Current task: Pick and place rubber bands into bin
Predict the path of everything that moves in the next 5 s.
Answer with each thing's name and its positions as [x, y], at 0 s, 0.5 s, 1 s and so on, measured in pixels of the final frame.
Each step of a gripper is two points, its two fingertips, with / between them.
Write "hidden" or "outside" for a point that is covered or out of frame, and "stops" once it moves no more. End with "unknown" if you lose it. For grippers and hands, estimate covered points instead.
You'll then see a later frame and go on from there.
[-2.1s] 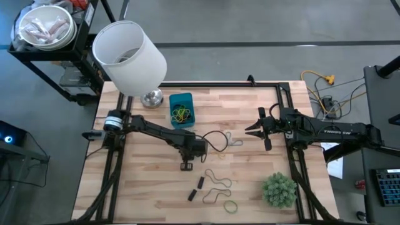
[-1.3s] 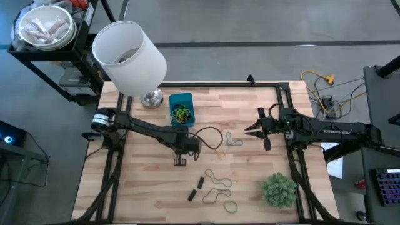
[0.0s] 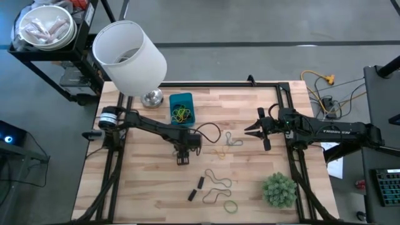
grey rubber band: [179, 151] [179, 151] [179, 151] hidden hidden hidden hidden hidden hidden [179, 116] [179, 116]
robot's left gripper: [184, 148]/[185, 154] [183, 153]/[183, 153] [185, 156]/[185, 156] [189, 154]/[189, 154] [192, 139]/[192, 139] [188, 116]/[188, 116] [181, 105]/[181, 105] [184, 106]/[184, 107] [183, 104]/[185, 109] [186, 125]/[186, 130] [186, 145]/[185, 151]
robot's right gripper: [244, 133]/[244, 131] [244, 133]/[244, 131] [244, 133]/[244, 131] [244, 133]/[244, 131] [244, 133]/[244, 131] [244, 133]/[244, 131] [244, 133]/[244, 131] [244, 133]/[244, 131] [244, 133]/[244, 131] [240, 135]/[239, 133] [232, 141]/[232, 139]

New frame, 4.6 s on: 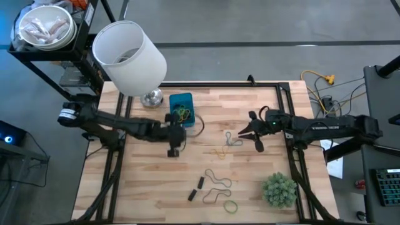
grey rubber band: [233, 140] [233, 140] hidden hidden hidden hidden hidden [231, 137] [223, 129] [210, 118] [193, 111]
robot's left gripper: [186, 131]/[186, 137] [185, 145]/[185, 151] [185, 145]/[185, 150] [185, 145]/[185, 151] [185, 145]/[184, 151] [185, 145]/[184, 151] [185, 145]/[184, 151] [185, 145]/[184, 151] [185, 145]/[184, 151] [184, 150]/[183, 156] [178, 153]/[178, 159]
robot's right gripper: [238, 137]/[238, 134] [230, 142]/[230, 140] [226, 143]/[227, 140] [228, 144]/[229, 141] [229, 148]/[229, 145] [231, 152]/[231, 148] [232, 147]/[232, 147] [234, 142]/[234, 142] [220, 133]/[220, 133] [208, 117]/[208, 117] [191, 111]/[191, 111]

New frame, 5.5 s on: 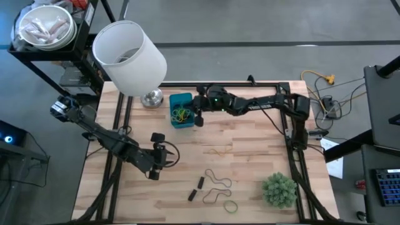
robot's left gripper: [174, 154]/[174, 160] [174, 154]/[173, 160] [174, 154]/[173, 160] [175, 154]/[174, 161] [183, 164]/[182, 170] [191, 181]/[188, 186] [191, 188]/[188, 193] [192, 189]/[189, 193] [195, 192]/[192, 197] [196, 195]/[193, 200] [195, 200]/[192, 204]
robot's right gripper: [183, 106]/[183, 106] [182, 106]/[182, 106] [183, 110]/[184, 106] [187, 113]/[188, 107] [210, 139]/[208, 133] [226, 155]/[223, 148] [233, 160]/[230, 152] stops

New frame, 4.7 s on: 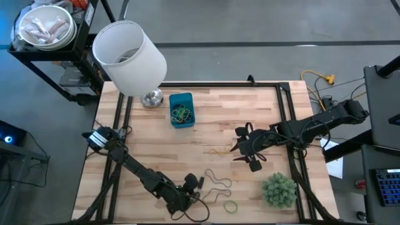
black band: [195, 197] [195, 197] hidden hidden hidden hidden hidden hidden hidden [187, 112] [187, 112]
robot's left gripper: [196, 196]/[193, 201] [195, 200]/[192, 205] [196, 198]/[192, 203] [195, 196]/[195, 196] [194, 162]/[194, 162] [189, 118]/[189, 118] [185, 107]/[185, 108] [184, 106]/[185, 111] [189, 121]/[189, 126] [191, 163]/[190, 169] [186, 173]/[185, 179]
robot's right gripper: [233, 160]/[230, 152] [233, 160]/[230, 152] [233, 160]/[230, 152] [233, 160]/[231, 152] [233, 160]/[231, 152] [234, 160]/[231, 153] [234, 160]/[231, 153] [233, 160]/[230, 153] [231, 160]/[228, 153] [222, 155]/[220, 149] [222, 155]/[221, 150]

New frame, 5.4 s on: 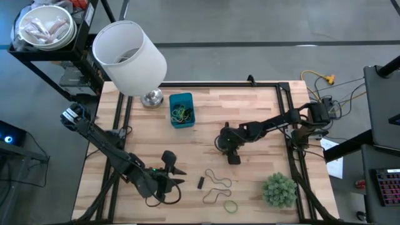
yellow rubber band: [220, 153] [220, 152] [220, 152] [218, 150] [211, 142] [203, 134] [194, 122] [189, 114] [183, 113] stops
robot's left gripper: [186, 174]/[185, 180] [186, 174]/[185, 179] [186, 174]/[185, 179] [186, 174]/[184, 179] [185, 171]/[184, 177] [185, 171]/[184, 177] [183, 174]/[182, 180] [181, 177]/[180, 183] stops
robot's right gripper: [223, 155]/[222, 151] [224, 158]/[223, 154] [224, 157]/[223, 154] [224, 156]/[224, 156] [221, 151]/[221, 151] [208, 138]/[208, 138] [200, 122]/[200, 122] [196, 115]/[196, 115] [188, 114]/[188, 114] [183, 115]/[183, 115] [184, 117]/[184, 113]

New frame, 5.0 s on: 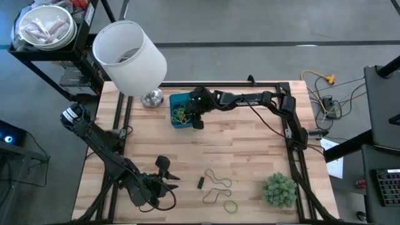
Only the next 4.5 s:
robot's left gripper: [180, 179]/[178, 185] [180, 179]/[178, 185] [182, 177]/[180, 183] [188, 173]/[186, 178] [187, 164]/[186, 168] [185, 151]/[185, 156] [193, 159]/[192, 164] [195, 172]/[193, 177] [199, 183]/[195, 187] [201, 172]/[198, 176]
robot's right gripper: [184, 117]/[184, 113] [186, 119]/[185, 112] [200, 130]/[197, 122] [216, 148]/[212, 141] [219, 158]/[215, 150] [217, 157]/[214, 149] stops

